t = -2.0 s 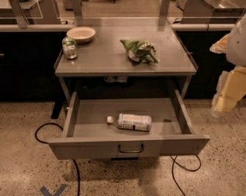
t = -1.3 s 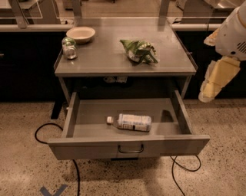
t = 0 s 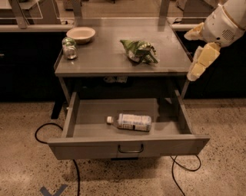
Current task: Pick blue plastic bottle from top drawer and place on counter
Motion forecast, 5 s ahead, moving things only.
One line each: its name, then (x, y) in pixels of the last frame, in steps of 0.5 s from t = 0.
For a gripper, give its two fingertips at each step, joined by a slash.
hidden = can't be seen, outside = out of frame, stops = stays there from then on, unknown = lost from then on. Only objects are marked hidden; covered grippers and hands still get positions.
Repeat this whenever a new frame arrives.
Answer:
robot gripper with yellow fingers: (185, 36)/(191, 79) (180, 38)/(186, 82) (156, 52)/(166, 100) (136, 65)/(149, 117) (134, 70)/(148, 121) (131, 85)/(144, 132) (131, 102)/(139, 147) (130, 96)/(137, 140) (127, 90)/(134, 134) (127, 81)/(131, 124) (125, 85)/(129, 126)

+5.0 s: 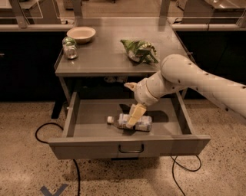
plastic bottle with blue label: (131, 122) (131, 122) (131, 122) (131, 122) (131, 124) (132, 124) (136, 123) (153, 119) (159, 122) (159, 124) (160, 120)
robot gripper with yellow fingers: (125, 85)/(129, 126) (120, 97)/(123, 132) (119, 103)/(122, 133) (118, 107)/(120, 131) (116, 113)/(116, 125) (117, 113)/(118, 124) (121, 113)/(122, 123) (144, 107)/(144, 111) (159, 98)/(159, 100) (166, 91)/(166, 94) (166, 91)/(166, 94)

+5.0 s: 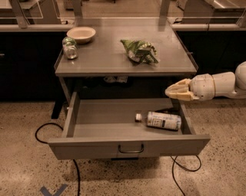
robot gripper with yellow fingers: (166, 91)/(166, 94) (168, 80)/(170, 106) (170, 75)/(173, 112) (170, 74)/(172, 113) (166, 74)/(168, 112) (157, 87)/(164, 124) (153, 91)/(163, 128) (147, 96)/(154, 132) (145, 99)/(153, 133) (148, 98)/(153, 133) (151, 97)/(154, 132)

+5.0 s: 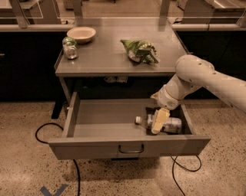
plastic bottle with blue label: (160, 123) (160, 124) (161, 124) (161, 125) (160, 129) (161, 130) (161, 130) (160, 126) (159, 122) stops
grey drawer with metal handle: (128, 126) (129, 126) (129, 127) (129, 127) (129, 127) (129, 125) (129, 122) (129, 118) (128, 114) stops
robot gripper with yellow fingers: (151, 97)/(154, 132) (157, 103)/(159, 136) (159, 106)/(161, 137) (156, 112)/(161, 137) (154, 120)/(161, 137) (155, 122)/(160, 135) (156, 121)/(158, 132) (156, 119)/(158, 127) (156, 118)/(157, 121) (172, 106)/(174, 108) (175, 105)/(177, 107)

